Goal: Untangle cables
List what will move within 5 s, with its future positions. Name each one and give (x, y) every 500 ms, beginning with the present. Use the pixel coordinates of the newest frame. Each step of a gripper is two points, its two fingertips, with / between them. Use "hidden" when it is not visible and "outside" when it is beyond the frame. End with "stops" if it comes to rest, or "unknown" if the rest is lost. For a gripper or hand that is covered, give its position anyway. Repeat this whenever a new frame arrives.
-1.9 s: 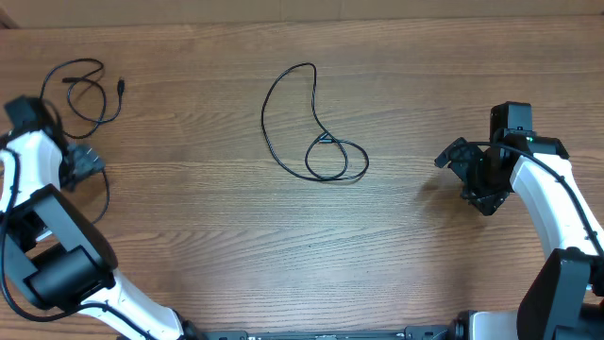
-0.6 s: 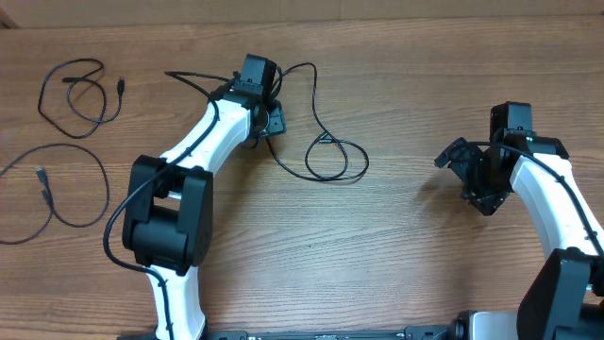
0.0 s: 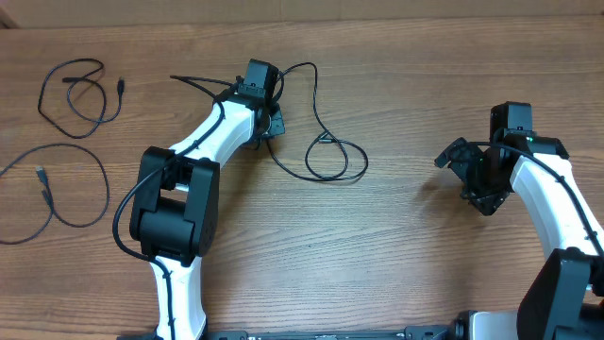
black cable with silver plugs: (314, 132) (295, 125) (232, 101) (230, 122) (219, 141) (185, 169) (142, 192) (98, 215) (87, 218) (97, 211) (126, 197)
robot's left gripper: (264, 128)/(265, 128) (255, 68)/(256, 68) (211, 26)/(211, 26) (191, 34)/(192, 33) (148, 90)/(148, 90) (110, 168)/(110, 168) (42, 191)/(42, 191) outside outside outside (50, 193)/(50, 192)

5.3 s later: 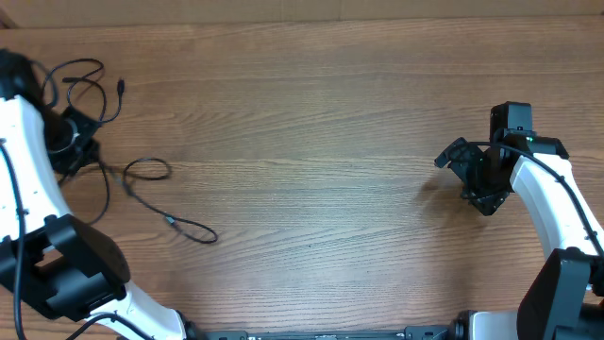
black cable with silver plugs: (146, 187) (167, 185) (183, 184) (196, 183) (196, 174) (195, 169) (195, 169) (195, 169) (195, 169) (197, 168) (199, 161)
robot's left gripper: (103, 156)/(103, 156) (147, 113)/(147, 113) (180, 93)/(180, 93) (191, 132)/(203, 131) (182, 117)/(213, 111) (155, 141)/(193, 125) (126, 159)/(167, 135) (154, 220)/(188, 195) (170, 251)/(196, 223) (184, 250)/(192, 239) (187, 244)/(188, 244)

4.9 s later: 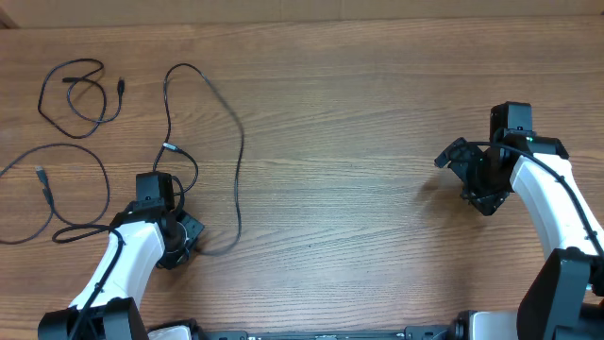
black cable with silver plugs: (199, 163) (195, 145) (192, 130) (190, 131) (192, 131) (192, 131) (192, 131) (187, 132) (177, 134) stops
robot's left gripper: (187, 244)/(188, 243) (176, 215)/(176, 215) (142, 150)/(143, 149) (121, 168)/(121, 168) (130, 140)/(137, 139) (151, 134)/(183, 132) (210, 129)/(248, 135) (212, 138)/(225, 139) (202, 141)/(209, 140) (189, 142)/(209, 139) (185, 171)/(233, 162)

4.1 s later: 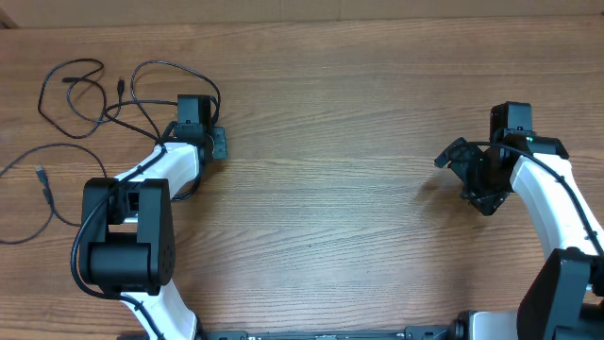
robot's left gripper: (201, 141)/(210, 140) (178, 137)/(212, 130) (184, 189)/(233, 182) (173, 261)/(227, 264) (176, 297)/(228, 301) (182, 319)/(231, 317) (198, 271)/(244, 281) (218, 226)/(262, 260) (212, 201)/(259, 233) (194, 188)/(243, 206) (162, 195)/(212, 194)

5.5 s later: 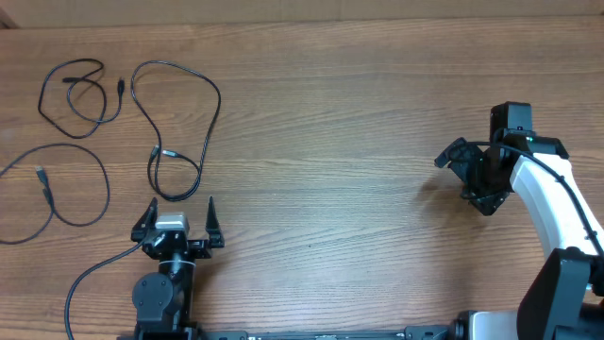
robot's right gripper: (439, 167)/(471, 199) (439, 167)/(471, 199) (439, 167)/(471, 199) (439, 167)/(471, 199) (439, 167)/(471, 199) (448, 165)/(481, 196) (452, 129)/(496, 150) (439, 149)/(486, 154) (444, 171)/(495, 171) (448, 180)/(501, 179) (447, 183)/(501, 180)

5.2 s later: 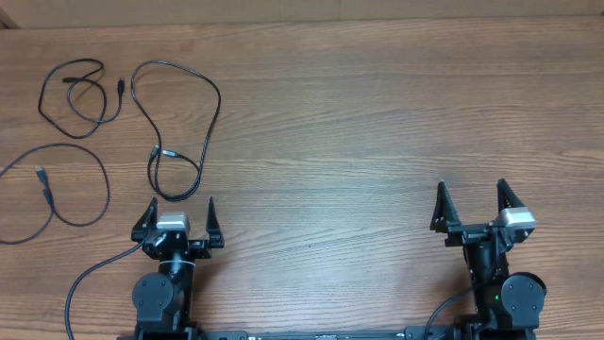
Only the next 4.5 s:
robot's right gripper: (444, 184)/(498, 181) (437, 186)/(490, 181) (433, 191)/(483, 187) stops

